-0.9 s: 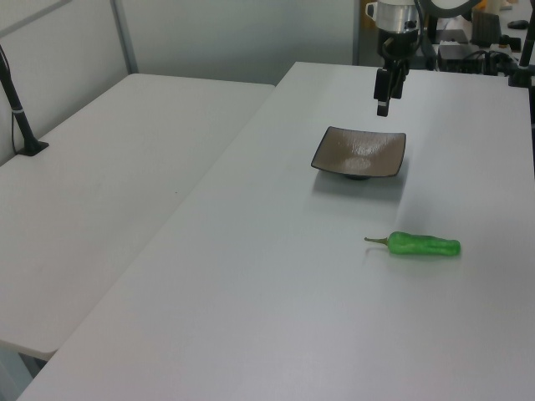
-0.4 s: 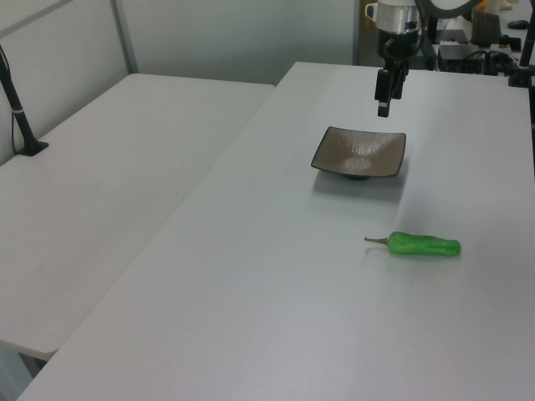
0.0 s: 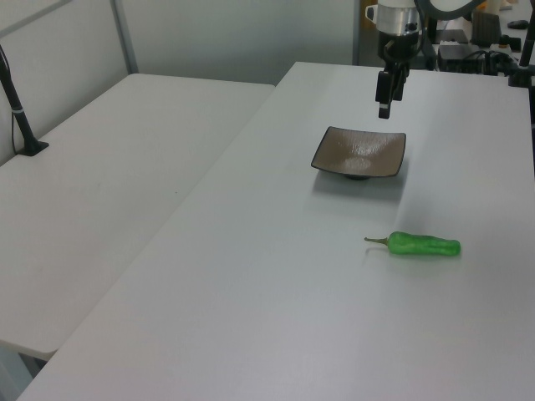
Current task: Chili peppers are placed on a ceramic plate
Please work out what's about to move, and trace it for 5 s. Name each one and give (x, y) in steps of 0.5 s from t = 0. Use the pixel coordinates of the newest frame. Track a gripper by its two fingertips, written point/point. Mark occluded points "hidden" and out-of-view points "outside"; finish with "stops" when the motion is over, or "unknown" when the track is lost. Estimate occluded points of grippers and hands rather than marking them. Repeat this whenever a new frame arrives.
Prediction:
green chili pepper: (420, 244) (420, 244) (420, 244) (420, 244) (420, 244) (417, 243) (406, 234) (376, 200) (363, 166) (360, 145) (358, 155)
gripper: (397, 102)/(385, 118) (403, 126)/(394, 144) (411, 158)/(405, 177) (411, 209)/(409, 231) (410, 237)/(409, 260) (409, 247)/(409, 256) (398, 239)/(397, 248) (367, 207)/(365, 214) (350, 165)/(347, 171) (351, 141)/(348, 147) (345, 133)/(338, 147)

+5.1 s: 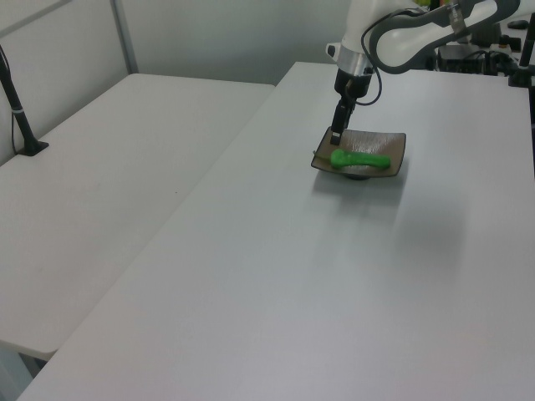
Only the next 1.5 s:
gripper: (344, 129)/(336, 145) (345, 126)/(333, 140) (381, 110)/(368, 125) (400, 93)/(388, 109)

